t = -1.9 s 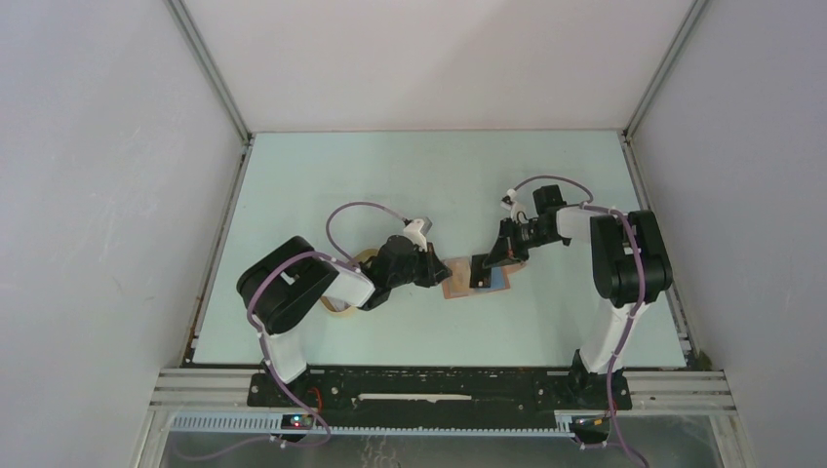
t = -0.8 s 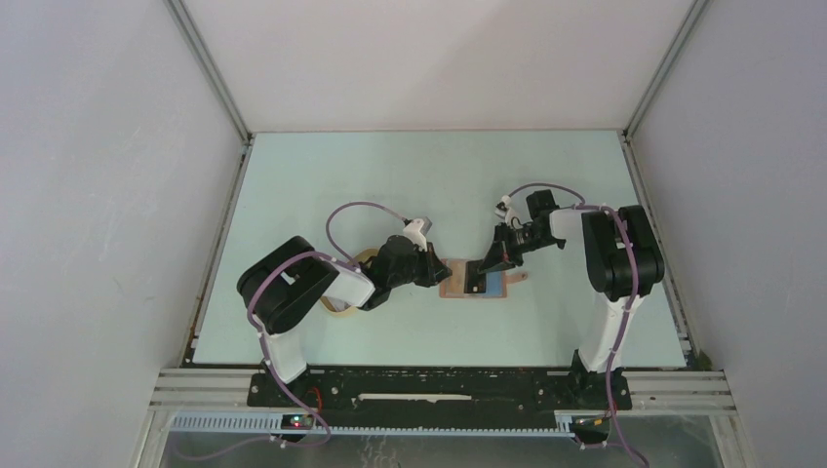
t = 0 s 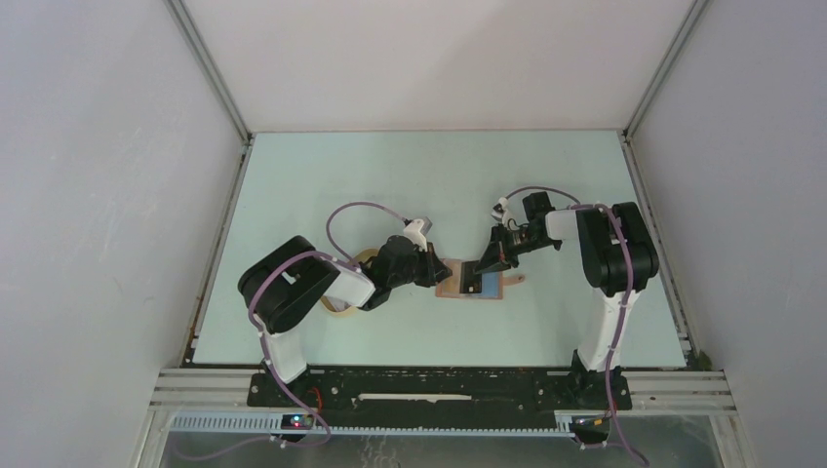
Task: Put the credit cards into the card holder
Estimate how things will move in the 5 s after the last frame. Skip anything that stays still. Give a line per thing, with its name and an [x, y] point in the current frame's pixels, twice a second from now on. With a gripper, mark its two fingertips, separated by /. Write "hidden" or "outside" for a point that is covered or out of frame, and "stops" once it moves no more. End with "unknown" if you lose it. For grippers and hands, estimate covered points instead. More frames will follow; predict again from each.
robot's left gripper: [452, 272]/[452, 272] [452, 272]/[452, 272] [448, 273]/[454, 274] [438, 279]/[444, 280] [438, 279]/[440, 280] [440, 281]/[440, 281] [438, 281]/[441, 281] [421, 287]/[422, 287] [431, 286]/[431, 286] stops

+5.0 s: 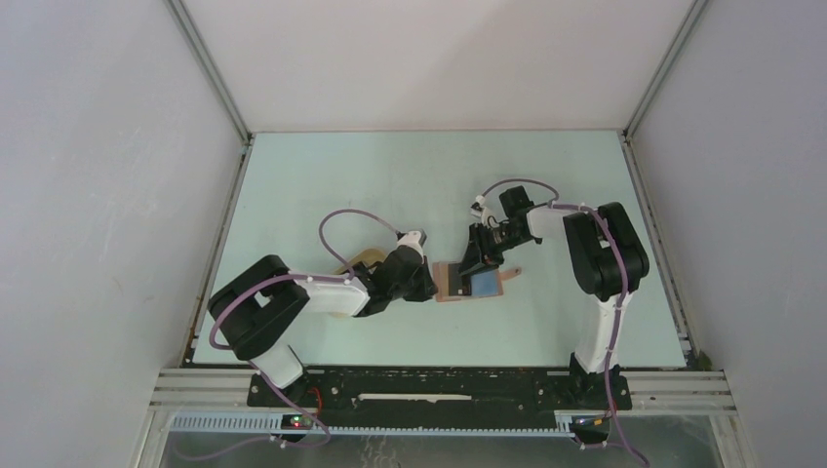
robot's right gripper: [458, 273]/[463, 274] [452, 274]/[461, 273] [448, 276]/[459, 270] [445, 280]/[456, 271] [452, 280]/[463, 272] [457, 279]/[469, 271] [455, 288]/[466, 276] [456, 288]/[467, 275] [461, 284]/[471, 272] [465, 284]/[475, 272] [462, 294]/[470, 282]

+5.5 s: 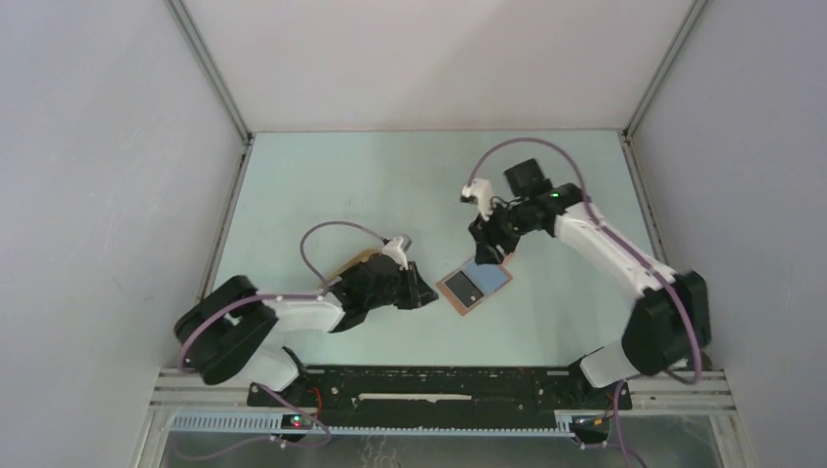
robot's left gripper: [434, 295]/[437, 295] [407, 264]/[423, 269] [420, 283]/[436, 286] [454, 291]/[460, 290] [456, 296]/[458, 296] stops
robot's right gripper: [475, 263]/[483, 248] [505, 241]/[520, 229] [515, 260]/[526, 265] [507, 271]/[516, 276] [497, 269]/[508, 272] [503, 270]/[515, 274] [503, 272]/[513, 276] [508, 276]/[517, 281] [508, 278]/[517, 285] [498, 277]/[506, 282] [502, 273]/[502, 273]

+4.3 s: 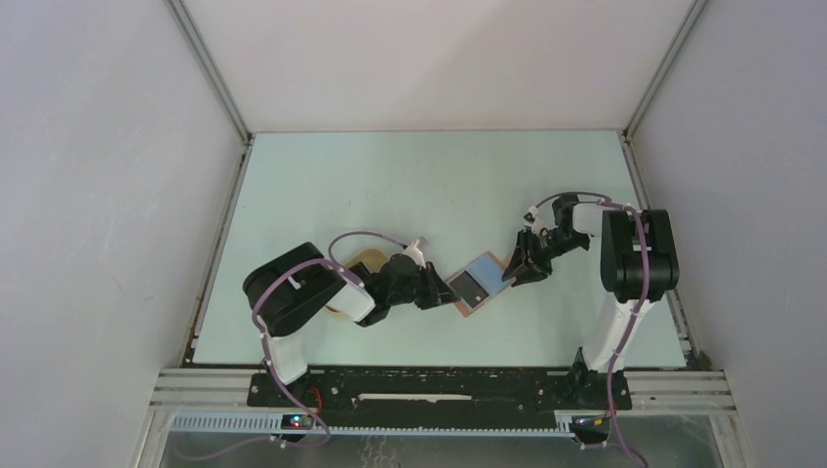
brown card holder: [478, 283] [475, 282] [480, 266] [480, 256] [475, 264] [471, 273] [469, 278] [468, 282] stops
black credit card: [469, 290] [468, 289] [473, 276] [475, 269] [470, 279] [467, 289] [467, 293] hidden hidden hidden hidden
robot's left gripper: [459, 298]/[459, 298] [461, 298]/[461, 298] [442, 298]/[453, 295] [428, 260]/[445, 272] [431, 265]/[445, 286] [434, 271]/[444, 295] [453, 278]/[456, 283] [460, 282]/[460, 282] [457, 280]/[457, 280] [456, 278]/[456, 278] [457, 273]/[457, 273]
robot's right gripper: [503, 278]/[510, 283] [501, 275]/[502, 276] [506, 256]/[506, 256] [507, 247]/[507, 247] [503, 256]/[503, 256] [501, 264]/[501, 264] [494, 265]/[494, 265] [494, 265]/[494, 265] [479, 299]/[478, 294] [477, 306]/[473, 282] [474, 303]/[470, 269]

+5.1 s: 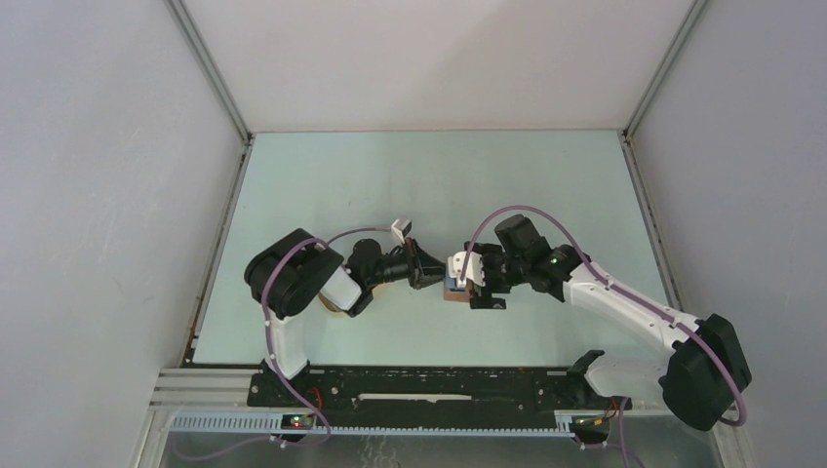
brown card holder: [467, 282] [465, 275] [461, 269] [464, 263] [472, 266] [475, 284] [477, 293] stops
robot's left gripper: [456, 270]/[456, 270] [454, 262]/[454, 262] [452, 258]/[452, 258] [450, 256]/[450, 252] [440, 262]/[440, 255] [424, 263]/[434, 273] [440, 285]/[450, 293] [466, 285]/[469, 287] stops
robot's right gripper: [473, 301]/[469, 267] [468, 300]/[464, 266] [463, 287]/[461, 262] [464, 266]/[464, 266] [479, 268]/[479, 268] [480, 284]/[480, 284] [480, 290]/[482, 289] [483, 280]/[491, 273] [489, 275]/[497, 267] [483, 257]/[491, 235] [489, 261]/[497, 253]

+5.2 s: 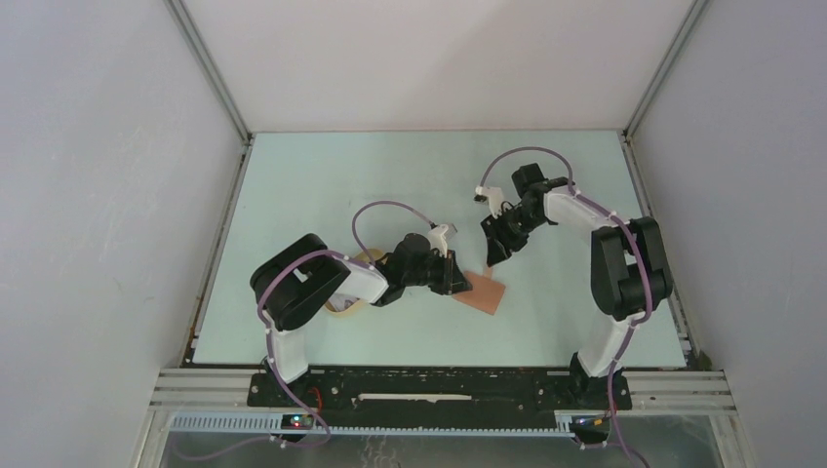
robot's right gripper: [489, 264]/[495, 257] [489, 263]/[491, 262] [489, 264]/[489, 264] [490, 267]/[490, 267] [485, 281]/[485, 281] [483, 283]/[483, 283] stops

